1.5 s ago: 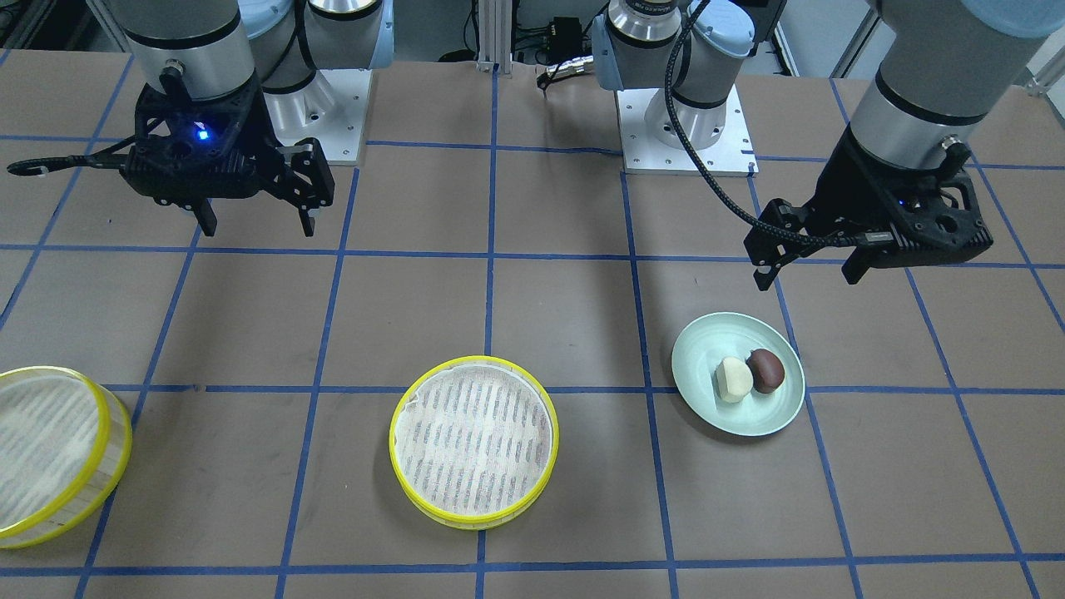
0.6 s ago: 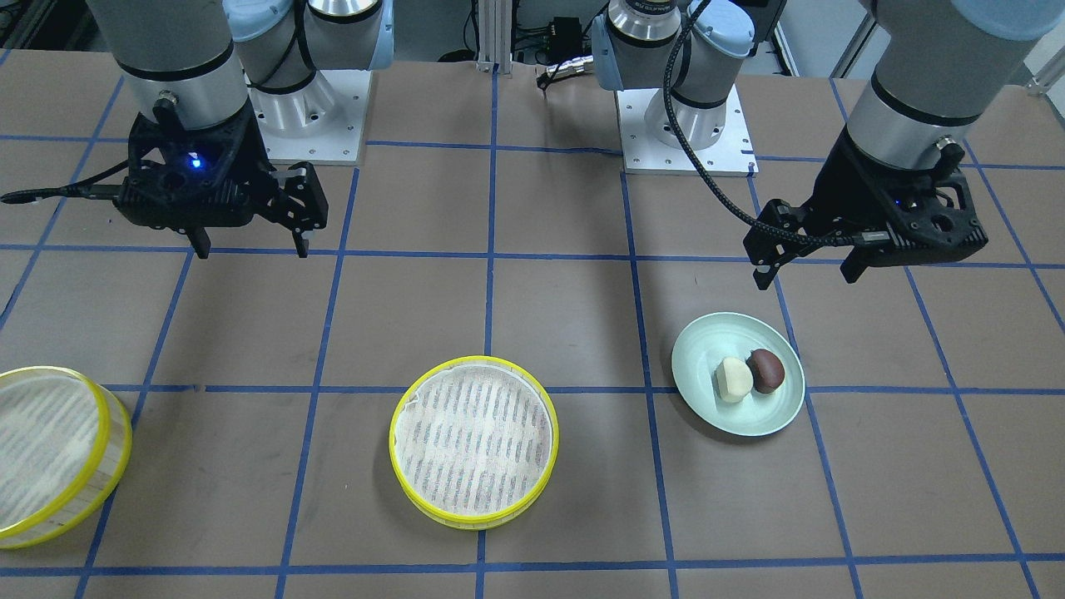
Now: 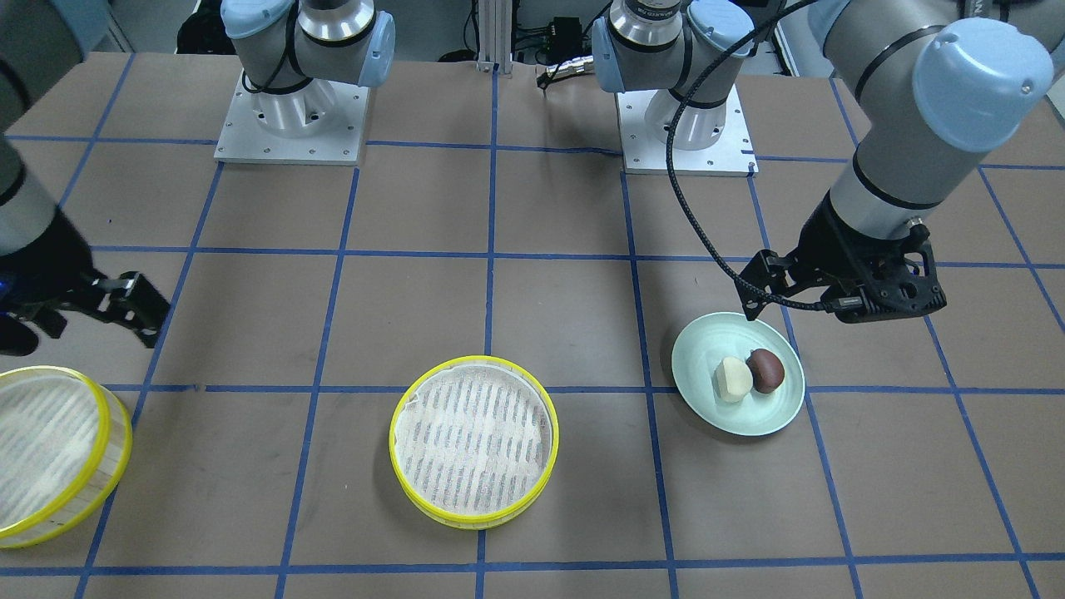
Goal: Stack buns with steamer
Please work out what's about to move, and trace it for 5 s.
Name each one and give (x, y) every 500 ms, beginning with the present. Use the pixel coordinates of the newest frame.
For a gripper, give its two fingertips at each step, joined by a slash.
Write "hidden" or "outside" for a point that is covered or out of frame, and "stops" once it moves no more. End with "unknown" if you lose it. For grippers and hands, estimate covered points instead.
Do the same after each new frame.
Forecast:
white bun: (732, 379) (732, 379) (732, 379) (732, 379) (742, 398) (672, 419) (587, 440) (564, 441) (547, 439) (532, 437) (532, 433)
yellow-rimmed steamer tray: (42, 456) (42, 456) (42, 456) (42, 456) (42, 456) (42, 449) (43, 440) (45, 426) (47, 412) (65, 398) (191, 391)
robot's left gripper: (821, 306)/(749, 314) (803, 348)/(737, 350) (782, 380)/(725, 380) (756, 386)/(714, 384) (742, 395)/(733, 395) (720, 433)/(713, 434) (596, 449)/(592, 450) (539, 433)/(535, 433) (551, 427)/(516, 432) (575, 425)/(517, 434) (709, 399)/(636, 402)
robot's right gripper: (158, 337)/(70, 328) outside outside outside outside outside outside outside outside outside (25, 372)/(17, 371)

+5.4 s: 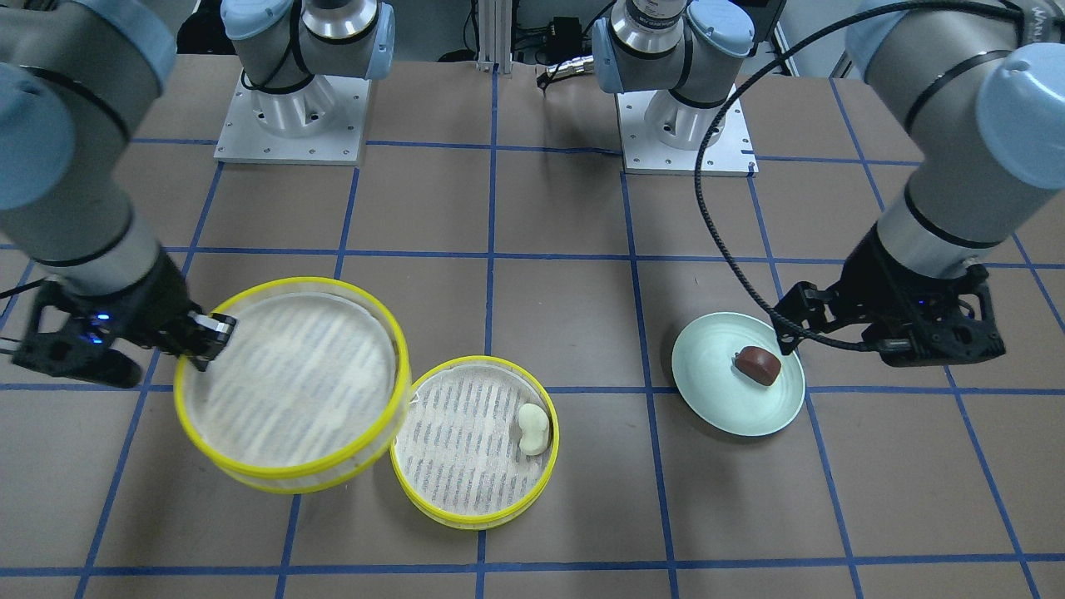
brown bun: (757, 363) (757, 362) (756, 362) (756, 361) (753, 366) (750, 370) (752, 377) (759, 386) (767, 396) (649, 422) (577, 435)
yellow-rimmed steamer tray: (293, 384) (354, 397) (415, 411) (476, 424) stops
robot's left gripper: (853, 348)/(775, 352) (841, 346)/(778, 357) (780, 352)/(729, 369) (778, 360)/(729, 377) (784, 368)/(736, 387) (762, 378)/(744, 386) (771, 398)/(766, 400) (787, 406)/(783, 407) (786, 413)/(783, 415) (674, 445)/(671, 447) (550, 425)/(546, 427)
robot's right gripper: (193, 365)/(186, 364) (368, 366)/(361, 364) (391, 397)/(384, 395) (404, 396)/(398, 394) (401, 396)/(396, 394) (401, 397)/(395, 395) (401, 397)/(395, 395) (403, 398)/(391, 393) (410, 380)/(356, 365) (333, 284)/(251, 281) (309, 166)/(220, 173)

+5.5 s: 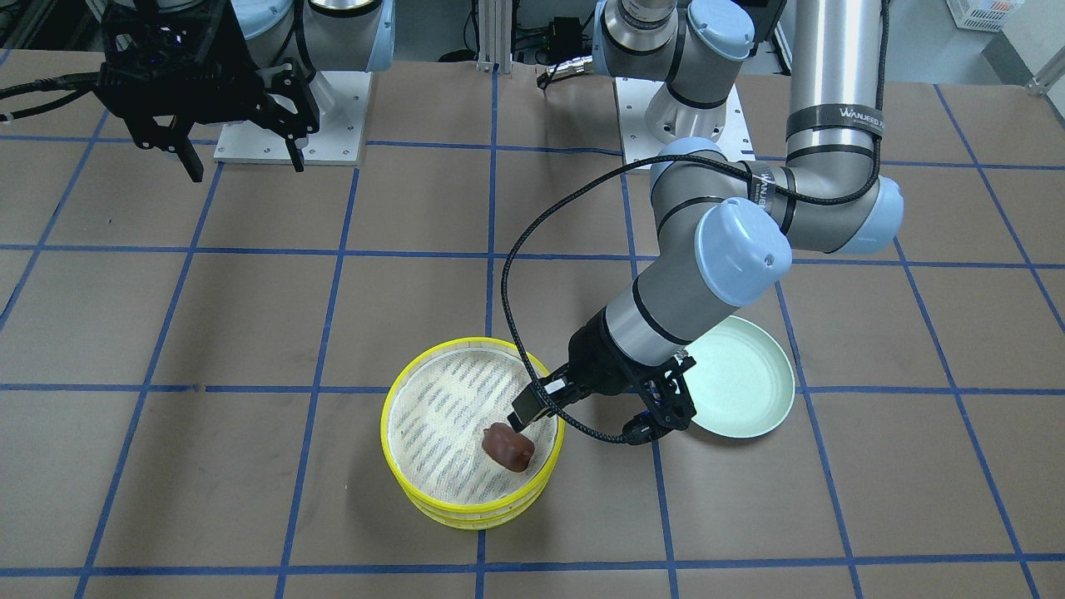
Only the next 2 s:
robot's left gripper: (538, 414)/(517, 425) (602, 416)/(544, 436) (768, 386)/(698, 392) (839, 270)/(759, 275) (843, 219)/(762, 224)
robot's right gripper: (298, 172)/(205, 181) (297, 173)/(204, 182) (279, 210)/(180, 218) (274, 220)/(174, 228) (269, 219)/(169, 226)

